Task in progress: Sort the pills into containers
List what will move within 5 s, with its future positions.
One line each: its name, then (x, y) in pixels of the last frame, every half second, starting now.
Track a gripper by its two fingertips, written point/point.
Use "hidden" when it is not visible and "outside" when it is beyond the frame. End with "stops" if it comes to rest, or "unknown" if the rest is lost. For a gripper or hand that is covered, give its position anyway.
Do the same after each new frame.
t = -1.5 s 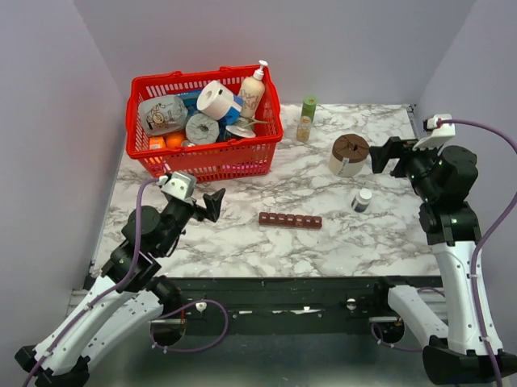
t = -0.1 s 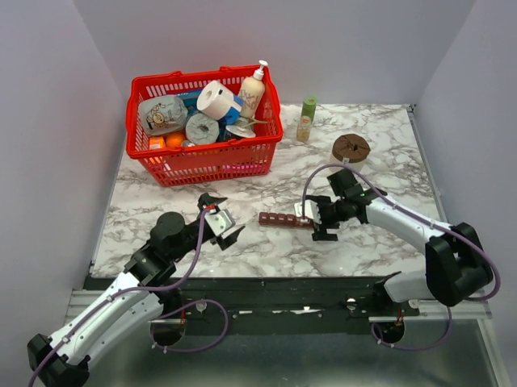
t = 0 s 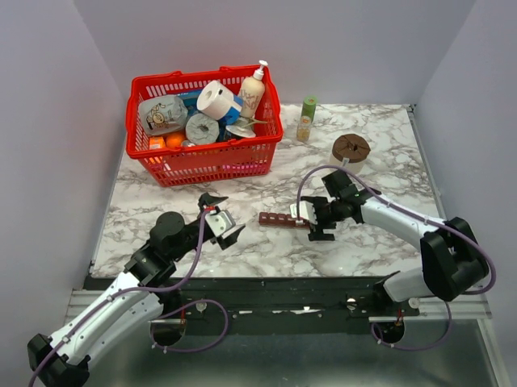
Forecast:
dark red pill organizer: (290, 220) (290, 221) (289, 222) (287, 227) (282, 230) stops
robot's left gripper: (230, 199)/(245, 225) (236, 203)/(248, 228) (254, 224)/(257, 247) (263, 230)/(262, 254) (269, 223)/(269, 249) (271, 222)/(272, 242) (270, 227)/(270, 239) (268, 225)/(268, 237) stops
robot's right gripper: (312, 238)/(307, 213) (308, 231)/(306, 212) (306, 228)/(305, 216) (306, 232)/(303, 220) (302, 235)/(299, 223) (300, 236)/(297, 223) (301, 238)/(297, 225) (299, 237)/(295, 225) (298, 237)/(295, 225) (300, 232)/(297, 216) (299, 215)/(299, 205)

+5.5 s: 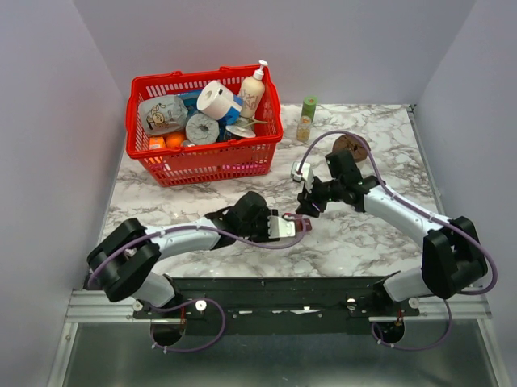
robot's left gripper: (270, 222)/(270, 234) (268, 219)/(269, 233) (265, 210)/(269, 232) (247, 199)/(258, 224) (240, 203)/(253, 226) (238, 201)/(252, 225) (236, 202)/(251, 226) (237, 203)/(251, 227) (230, 196)/(249, 220) (219, 192)/(241, 214) (220, 193)/(241, 214)
robot's right gripper: (296, 211)/(300, 199) (295, 209)/(297, 204) (293, 218)/(294, 216) (290, 222)/(290, 221) (288, 219)/(288, 219) (290, 207)/(290, 206) (290, 202)/(290, 202) (291, 202)/(291, 201) (295, 148)/(310, 133) (292, 122)/(313, 116) (295, 124)/(312, 119)

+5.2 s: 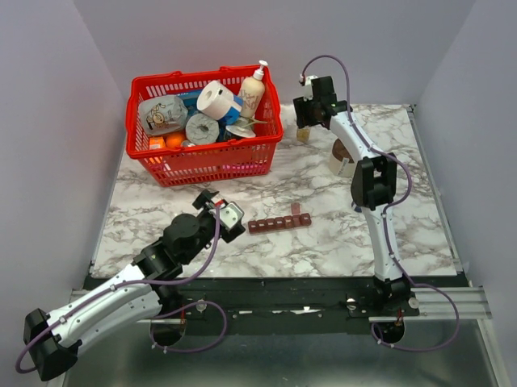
clear bottle of yellow pills: (304, 129) (308, 138) (300, 173) (291, 205) (289, 206) (288, 206) (286, 209) (283, 214) (281, 213) (282, 220) (280, 224)
robot's left gripper: (220, 193)/(241, 214) (232, 198)/(251, 221) (261, 193)/(276, 221) (279, 190)/(295, 216) (280, 194)/(296, 217) (286, 196)/(297, 213) (287, 204)/(295, 219) (279, 208)/(286, 224) (276, 207)/(283, 222) (279, 215)/(284, 232) (281, 225)/(284, 242)
robot's right gripper: (297, 124)/(311, 120) (303, 132)/(312, 128) (304, 177)/(309, 170) (297, 201)/(299, 192) (295, 201)/(297, 192) (294, 200)/(295, 192) (295, 210)/(296, 188) (293, 210)/(293, 194) (286, 214)/(288, 206) (293, 225)/(290, 214) (292, 232)/(282, 201)

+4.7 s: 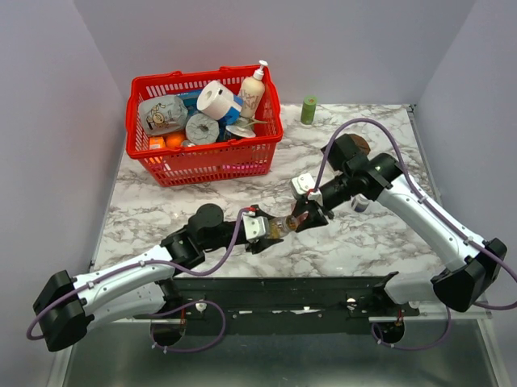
clear bottle of yellow pills: (282, 226) (279, 222) (274, 212) (273, 212) (275, 219) (272, 218) (268, 208) (265, 201) (263, 202) (263, 211) (264, 217)
robot's left gripper: (281, 222)/(284, 240) (277, 218)/(283, 235) (272, 208)/(281, 223) (272, 207)/(281, 222) (278, 217)/(282, 235) (276, 219)/(280, 236) (266, 198)/(275, 213) (266, 196)/(277, 211) (264, 196)/(274, 210) (268, 205)/(273, 224) (271, 215)/(274, 233)
robot's right gripper: (294, 230)/(289, 219) (287, 229)/(283, 199) (277, 221)/(280, 200) (275, 212)/(277, 202) (284, 224)/(278, 209) (280, 229)/(270, 197) (273, 205)/(278, 188) (270, 197)/(275, 189) (268, 196)/(272, 188) (272, 213)/(267, 200) (274, 226)/(266, 198)

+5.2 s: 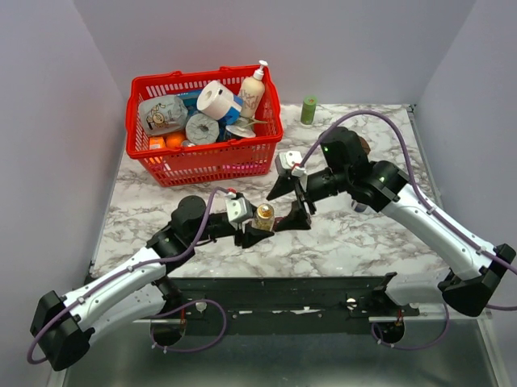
clear bottle of yellow pills: (263, 218) (259, 199) (258, 194) (258, 193) (259, 197) (263, 210) (259, 194) (258, 182) (259, 183) (259, 198) (260, 218)
robot's left gripper: (270, 215)/(275, 232) (269, 199)/(277, 213) (268, 194)/(277, 207) (268, 192)/(277, 205) (269, 198)/(275, 213) (281, 215)/(278, 233) (267, 193)/(273, 209) (262, 184)/(272, 196) (263, 184)/(273, 196) (265, 196)/(271, 212) (271, 227)/(270, 244)
robot's right gripper: (273, 227)/(267, 199) (257, 210)/(259, 185) (247, 199)/(251, 179) (245, 191)/(248, 177) (248, 198)/(246, 185) (262, 214)/(253, 200) (270, 191)/(271, 161) (257, 175)/(271, 153) (252, 179)/(261, 164) (258, 198)/(258, 183) (272, 225)/(266, 213)

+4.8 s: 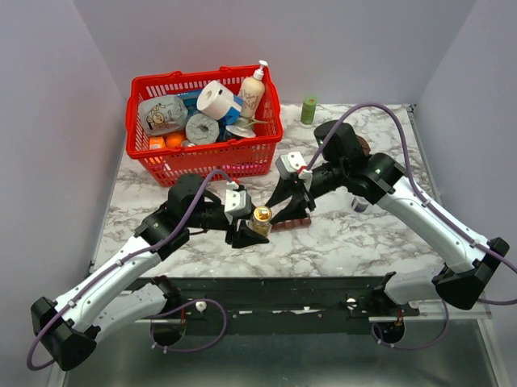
clear bottle of yellow pills: (260, 221) (261, 213) (263, 199) (264, 199) (265, 195) (264, 191) (265, 187) (265, 199) (267, 211) (269, 214) (267, 216)
robot's left gripper: (270, 221)/(270, 239) (268, 216)/(270, 233) (267, 202)/(273, 217) (268, 200)/(274, 215) (263, 189)/(274, 213) (262, 179)/(276, 201) (269, 184)/(277, 199) (267, 201)/(273, 218) (268, 212)/(271, 229) stops
robot's right gripper: (270, 222)/(264, 209) (274, 228)/(263, 199) (260, 212)/(260, 185) (258, 200)/(260, 187) (263, 191)/(266, 178) (263, 188)/(265, 177) (263, 183)/(266, 173) (276, 208)/(271, 175) (284, 227)/(272, 198) (279, 226)/(270, 202) (274, 219)/(271, 206)

